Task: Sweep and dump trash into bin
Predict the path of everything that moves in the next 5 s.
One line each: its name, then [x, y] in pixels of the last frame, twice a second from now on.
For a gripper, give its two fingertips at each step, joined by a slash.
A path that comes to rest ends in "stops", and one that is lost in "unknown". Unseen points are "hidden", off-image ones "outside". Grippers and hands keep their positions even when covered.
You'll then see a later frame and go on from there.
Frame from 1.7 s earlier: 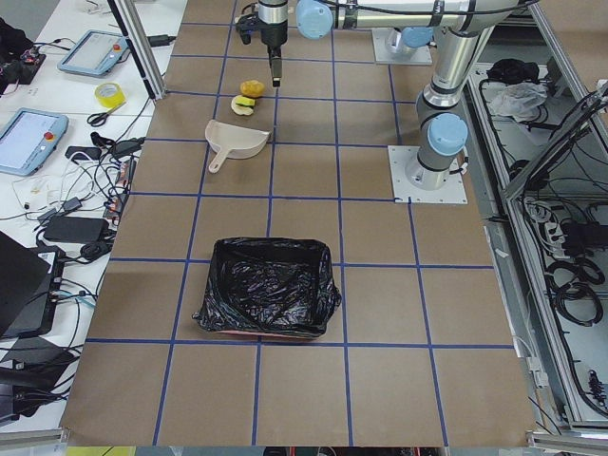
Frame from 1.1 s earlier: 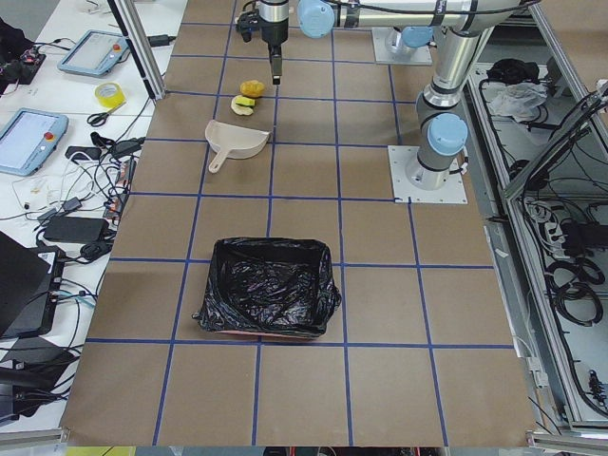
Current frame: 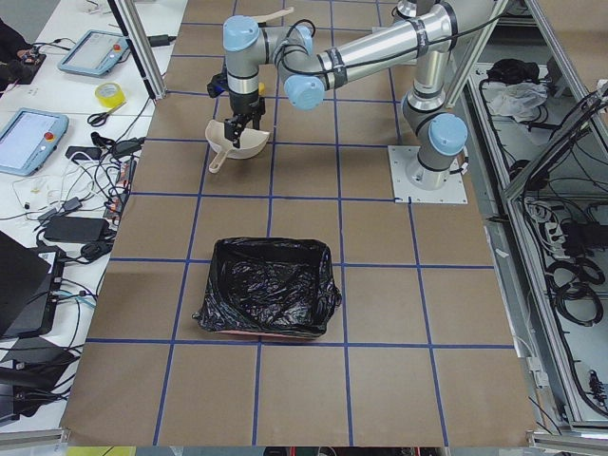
hand brush with black bristles: [258, 21] [258, 21] [258, 21] [258, 21] [258, 21] [258, 21] [258, 21] [257, 23] [256, 25] [256, 28] [258, 46]
robot's left gripper: [235, 150]/[253, 133] [225, 160]/[244, 145] [219, 156]/[243, 147] [204, 154]/[231, 152] [205, 152]/[231, 156] [210, 159]/[235, 161] [210, 162]/[234, 164] [214, 164]/[231, 165] [218, 165]/[227, 165] stops
robot's right gripper: outside outside outside [283, 7]/outside [282, 14]/[278, 4] [283, 20]/[279, 11] [283, 21]/[280, 13] [283, 20]/[281, 16] [282, 18]/[281, 15] [280, 28]/[279, 25] [281, 48]/[282, 45]

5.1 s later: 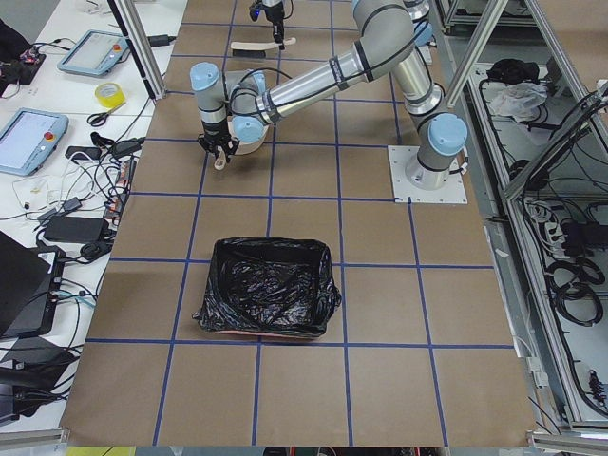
beige dustpan: [234, 140] [234, 138] [234, 137] [235, 135] [235, 133] [235, 132] [235, 132] [235, 132] [231, 131] [226, 140] [221, 151]
hand brush with black bristles: [258, 48] [260, 58] [261, 67] [263, 76] hidden hidden [260, 121] [269, 109] [266, 78] [264, 55] [261, 32]
robot's left gripper: [219, 161]/[228, 162] [220, 157]/[229, 158] [220, 157]/[229, 157] [220, 156]/[228, 157] [219, 152]/[228, 153] [219, 152]/[227, 153] [219, 151]/[227, 153] [219, 151]/[227, 152] [219, 151]/[227, 152] [215, 158]/[224, 159] [213, 176]/[223, 176]
robot's right gripper: [282, 50]/[283, 47] [288, 66]/[289, 62] [292, 77]/[294, 73] [290, 88]/[292, 84] [284, 103]/[286, 99] [281, 116]/[283, 113] [284, 125]/[286, 121] [292, 115]/[294, 112] [295, 88]/[297, 84] [289, 54]/[290, 50] [285, 29]/[286, 25]

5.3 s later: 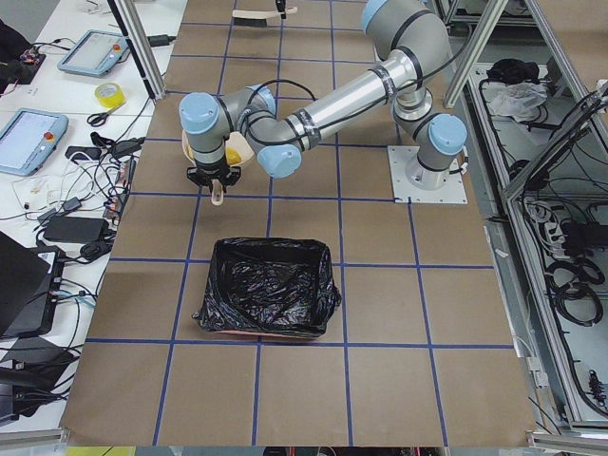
beige dustpan: [218, 158] [231, 192] [244, 226] [259, 254] [275, 273] [278, 285] [268, 287] [265, 291] [264, 295] [267, 296] [271, 294]
orange-brown potato: [228, 156] [241, 192] [254, 228] [266, 256] [276, 275] [282, 279] [284, 268] [290, 271] [298, 277] [302, 280] [302, 280]
yellow sponge piece: hidden hidden hidden hidden hidden hidden [257, 266] [257, 269] [258, 272] [269, 273] [286, 270]
pale curved bread piece: [196, 152] [206, 185] [217, 217] [222, 235] hidden hidden [252, 273] [251, 275] [249, 277] [258, 275] [271, 270]
robot's left gripper: [213, 189]/[224, 189] [221, 230]/[233, 230] [228, 265]/[241, 266] [242, 305]/[256, 307] [244, 317]/[257, 323] [231, 320]/[243, 326] [216, 313]/[229, 320] [216, 315]/[228, 323] [212, 309]/[224, 317] [216, 294]/[227, 302] [223, 286]/[233, 294]
robot's right gripper: [283, 20]/[284, 17] [282, 17]/[282, 14] [282, 19]/[282, 16] [281, 21]/[281, 17] [280, 23]/[280, 19] [277, 20]/[278, 10] outside outside outside outside outside

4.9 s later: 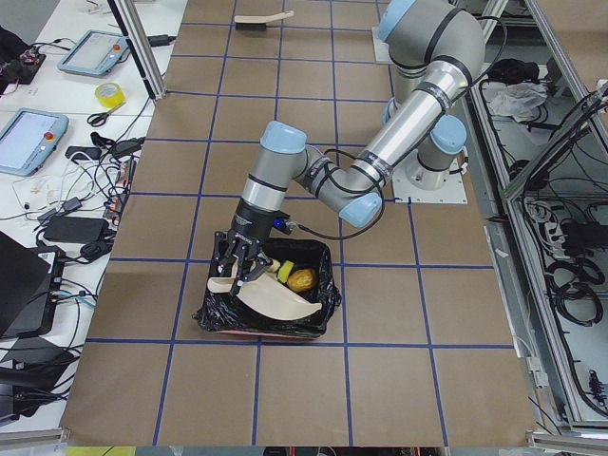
beige dustpan: [271, 295] [275, 289] [279, 258] [264, 202] [245, 162] [227, 134] [225, 134] [223, 135] [224, 137] [227, 140] [229, 142]
robot's left gripper: [222, 287]/[233, 294] [223, 284]/[234, 293] [225, 269]/[236, 278] [219, 224]/[230, 230] [210, 179]/[222, 182] [210, 159]/[221, 160] [210, 151]/[220, 151] [210, 157]/[219, 157] [214, 161]/[223, 161] stops

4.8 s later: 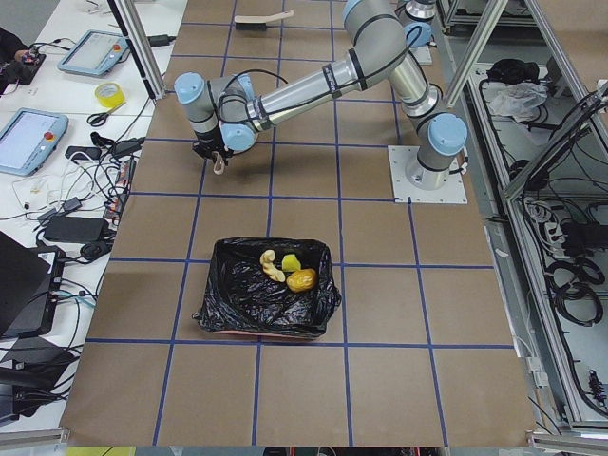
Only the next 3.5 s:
robot's left gripper: [217, 164]/[226, 164] [214, 164]/[227, 163] [208, 150]/[228, 149] [216, 111]/[237, 106] [233, 80]/[252, 69] [250, 64]/[264, 47] [278, 69]/[287, 50] [289, 73]/[292, 53]

